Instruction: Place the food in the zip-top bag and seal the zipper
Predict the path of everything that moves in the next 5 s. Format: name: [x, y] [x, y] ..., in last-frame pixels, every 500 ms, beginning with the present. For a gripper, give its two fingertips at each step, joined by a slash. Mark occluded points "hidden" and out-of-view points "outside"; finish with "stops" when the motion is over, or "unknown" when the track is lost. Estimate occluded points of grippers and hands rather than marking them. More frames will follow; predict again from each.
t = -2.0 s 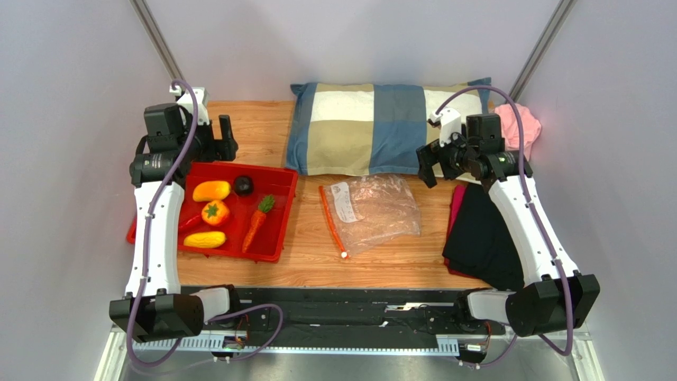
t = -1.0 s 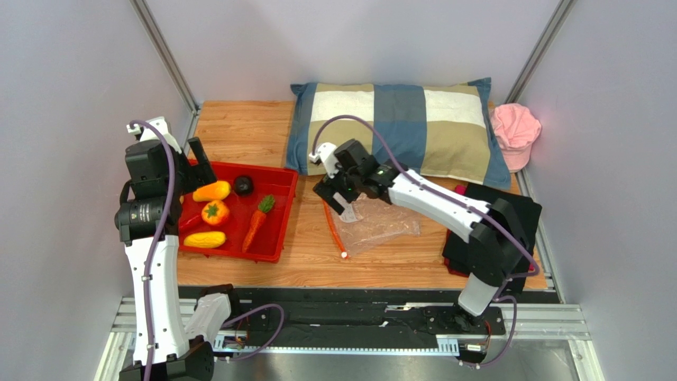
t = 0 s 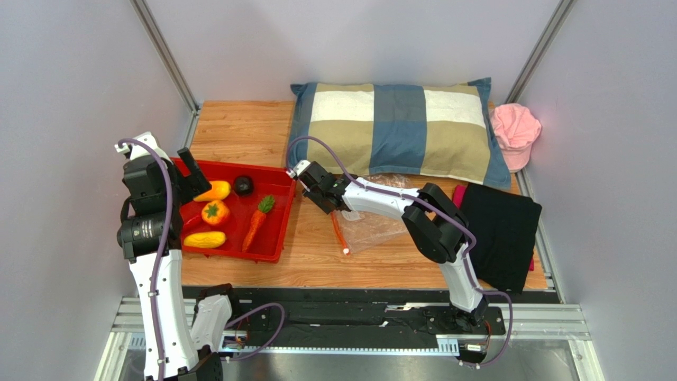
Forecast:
clear zip-top bag with orange zipper: [371, 212] [367, 208] [356, 196] [355, 196] [355, 203] [351, 198] [351, 195] [359, 193] [360, 191] [358, 193] [352, 195]
robot's left gripper: [167, 191]/[199, 175] [197, 180]/[227, 168] [273, 179]/[295, 177] [314, 184]/[333, 182] [332, 186]/[332, 186] [336, 175]/[336, 175] [325, 174]/[325, 174] [315, 180]/[328, 181] [330, 189]/[343, 190] [338, 192]/[338, 192] [316, 183]/[316, 183]
robot's right gripper: [328, 203]/[332, 199] [334, 179]/[334, 179] [340, 160]/[340, 160] [337, 165]/[337, 165] [349, 173]/[350, 173] [345, 190]/[361, 183] [366, 191]/[366, 191] [374, 187]/[374, 187] [367, 185]/[367, 185] [364, 183]/[374, 182] [384, 183]/[384, 183]

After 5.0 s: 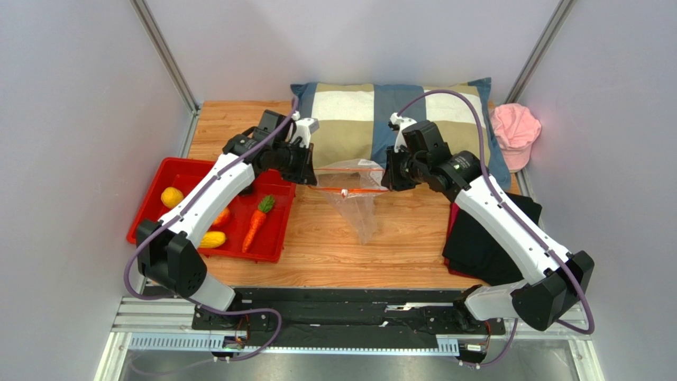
clear zip-top bag with orange zipper: [352, 195] [361, 194] [363, 195] [363, 196] [361, 196] [353, 196] [352, 194] [350, 183] [350, 178] [348, 184] [350, 196]
orange carrot with green top: [257, 223] [257, 223] [257, 223] [255, 224] [252, 224] [270, 162] [328, 152] [342, 178] [352, 201] [348, 202] [346, 201]
robot's left gripper: [315, 183]/[315, 183] [295, 180]/[316, 192] [256, 194]/[280, 204] [259, 209]/[275, 215] [259, 215]/[264, 217] [273, 141]/[274, 142] [334, 129]/[336, 131] [338, 149]/[355, 156] [305, 155]/[327, 162] [331, 183]/[337, 185] [324, 197]/[324, 197]
robot's right gripper: [385, 183]/[385, 183] [383, 187]/[383, 187] [378, 190]/[378, 190] [378, 188]/[378, 188] [377, 188]/[377, 188] [363, 184]/[363, 184] [352, 178]/[352, 178] [350, 170]/[350, 170] [352, 167]/[352, 167] [348, 173]/[348, 173] [370, 181]/[370, 181]

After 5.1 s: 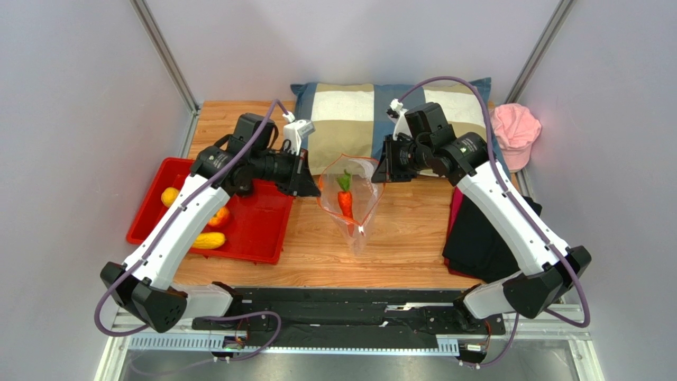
clear zip-top bag with orange zipper: [350, 198] [349, 193] [350, 191] [351, 190] [353, 189] [353, 189] [352, 189] [351, 189] [353, 189] [358, 188] [361, 189]
orange carrot with green top: [346, 201] [350, 210] [350, 210] [350, 210] [350, 210] [350, 210] [350, 210] [350, 210] [351, 212] [354, 212] [358, 213]
red chili pepper: hidden hidden [185, 225] hidden hidden hidden [290, 133] [347, 141] [349, 178] [358, 209] [362, 211]
robot's left gripper: [321, 194]/[321, 194] [296, 175]/[316, 180] [210, 186]/[232, 198] [189, 203]/[201, 216] [196, 218]/[201, 225] [198, 164]/[202, 169] [297, 122]/[302, 125] [350, 123]/[355, 123] [339, 163]/[353, 159] [260, 126]/[287, 134] [203, 217]/[223, 228]

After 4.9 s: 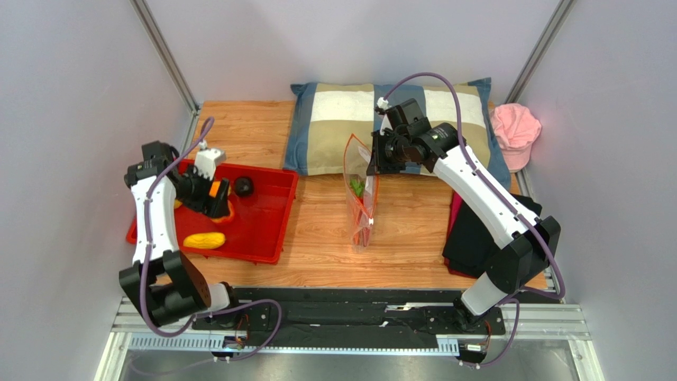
yellow corn cob: [204, 240] [204, 240] [199, 222] [246, 142] [341, 138] [352, 173] [354, 208] [358, 216] stops
robot's left gripper: [208, 204]/[229, 214] [199, 231]/[214, 245] [202, 220]/[209, 227] [240, 130]/[252, 136] [348, 130]/[359, 134] [350, 165]/[365, 167] [285, 135]/[312, 142] [203, 193]/[229, 189] [208, 204]/[233, 198] [215, 206]/[237, 200] [214, 217]/[238, 212]

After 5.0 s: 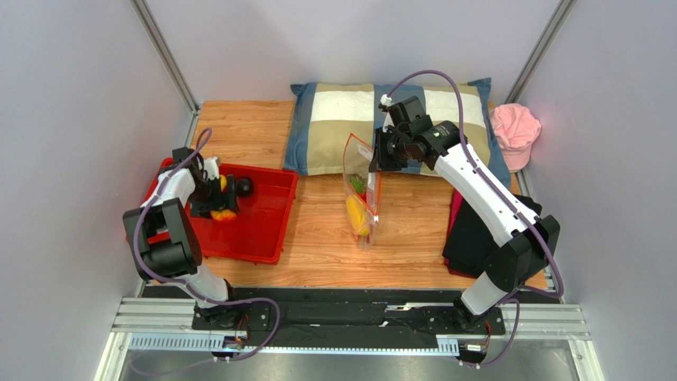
orange bell pepper: [223, 210] hidden [355, 146] [350, 183] [355, 186] stops
yellow-orange mango: [214, 188] [208, 189] [208, 188] [208, 188] [208, 188] [208, 188] [210, 188] [219, 173] [294, 139] [344, 148] [356, 189]
robot's left gripper: [213, 217]/[239, 212] [226, 178]/[249, 178] [342, 143]/[359, 157] [348, 152]/[369, 165] [230, 143]/[256, 146] [203, 168]/[222, 180] [210, 173]/[222, 188] [224, 181]/[233, 192] [293, 109]/[309, 117] [350, 133]/[367, 137] [344, 155]/[368, 161]

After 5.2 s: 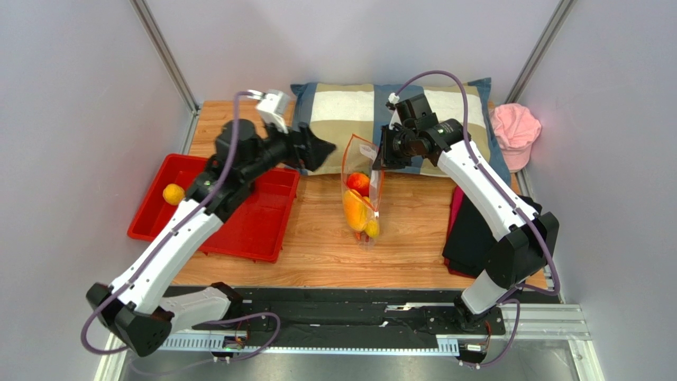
dark purple round fruit: hidden [245, 184] [246, 184] [247, 181] [260, 171] [341, 129] [350, 186] stops
robot's left gripper: [310, 137]/[335, 145] [235, 178]/[263, 178] [234, 186]/[260, 186] [238, 182]/[257, 182] [252, 161]/[271, 162] [343, 128]/[360, 139] [317, 133]/[340, 144] [196, 163]/[221, 171] [163, 184]/[181, 201] [163, 186]/[174, 207] [169, 190]/[177, 208]

